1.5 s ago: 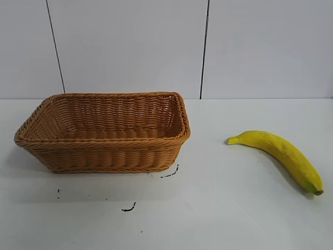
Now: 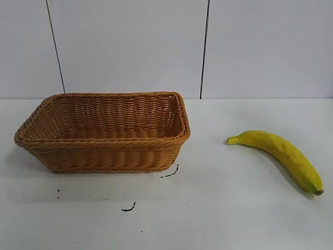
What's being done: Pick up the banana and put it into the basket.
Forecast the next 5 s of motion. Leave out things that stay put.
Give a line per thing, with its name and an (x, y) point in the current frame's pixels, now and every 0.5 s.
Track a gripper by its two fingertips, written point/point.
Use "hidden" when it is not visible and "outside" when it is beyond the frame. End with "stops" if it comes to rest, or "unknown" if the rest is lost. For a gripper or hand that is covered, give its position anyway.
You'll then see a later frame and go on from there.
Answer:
yellow banana: (283, 154) (283, 154) (283, 154) (283, 154) (284, 153) (289, 134) (275, 84) (209, 50) (113, 72) (106, 105) (114, 127)
black robot gripper: outside (302, 129)/(332, 124) (282, 140)/(325, 136) (272, 156)/(316, 152) (279, 159)/(307, 155) (286, 139)/(310, 135) (273, 89)/(298, 83) (209, 56)/(231, 47) (117, 78)/(130, 68) (98, 110)/(114, 104) (95, 114)/(109, 109)

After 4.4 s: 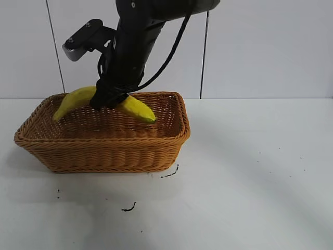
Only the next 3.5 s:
yellow banana: (105, 102) (113, 124) (114, 129) stops
black robot gripper: (99, 110)/(114, 103) (96, 113)/(110, 108) (102, 85)/(143, 66) (193, 72)/(237, 70) (263, 82)/(312, 82) (283, 80)/(332, 80) outside outside

